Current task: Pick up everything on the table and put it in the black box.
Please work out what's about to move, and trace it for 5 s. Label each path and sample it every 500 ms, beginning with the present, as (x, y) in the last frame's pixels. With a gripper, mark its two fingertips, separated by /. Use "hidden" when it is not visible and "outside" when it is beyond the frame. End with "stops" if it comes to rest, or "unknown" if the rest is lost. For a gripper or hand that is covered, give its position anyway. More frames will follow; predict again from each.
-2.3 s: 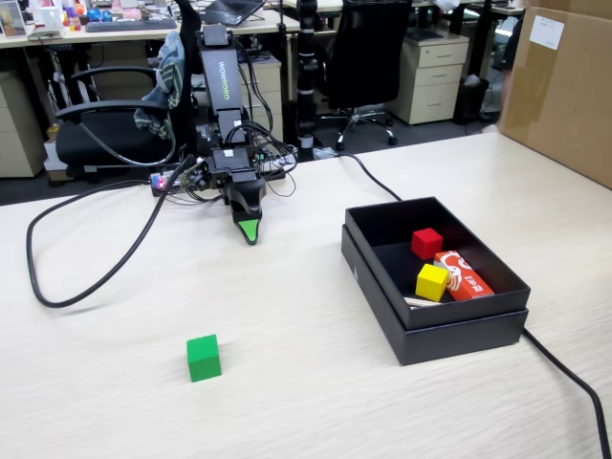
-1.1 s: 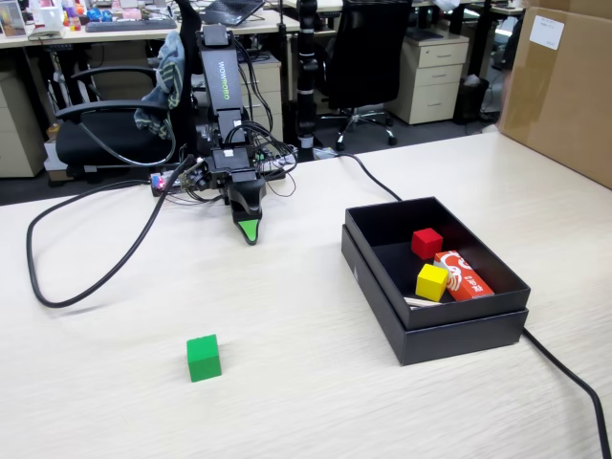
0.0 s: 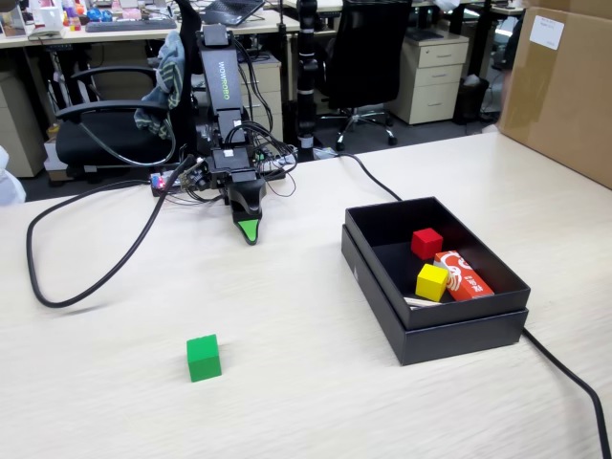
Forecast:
green cube: (204, 358) (204, 358) (204, 358) (204, 358) (204, 358) (203, 357) (202, 356) (202, 353) (220, 292) (272, 204) (374, 187)
black robot gripper: (251, 243)/(252, 240) (245, 230)/(246, 225) (239, 216)/(239, 210) (231, 217)/(230, 213) (214, 275)/(212, 288) (204, 317)/(201, 339) (204, 334)/(202, 355) (204, 346)/(203, 367) (222, 291)/(224, 307) (274, 212)/(282, 218) (373, 195)/(392, 196)

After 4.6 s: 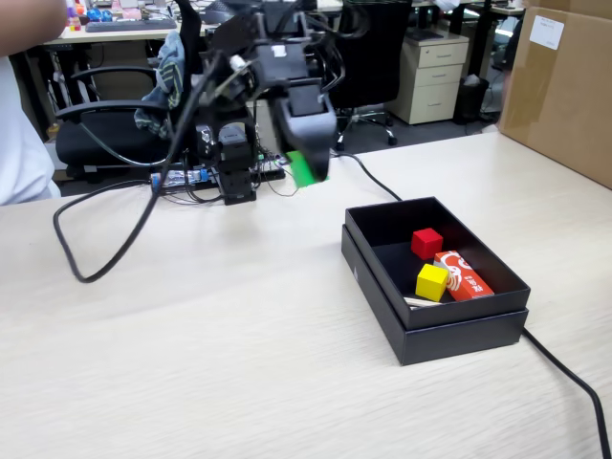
green cube: (307, 167) (391, 192) (390, 251) (394, 259) stops
black robot gripper: (309, 180)/(321, 180) (389, 199)/(409, 200) (386, 252)/(406, 262) (388, 251)/(420, 261) (335, 188)/(363, 168) (279, 179)/(295, 153) (254, 203)/(261, 186) (250, 225)/(254, 216) (248, 241)/(249, 238) stops

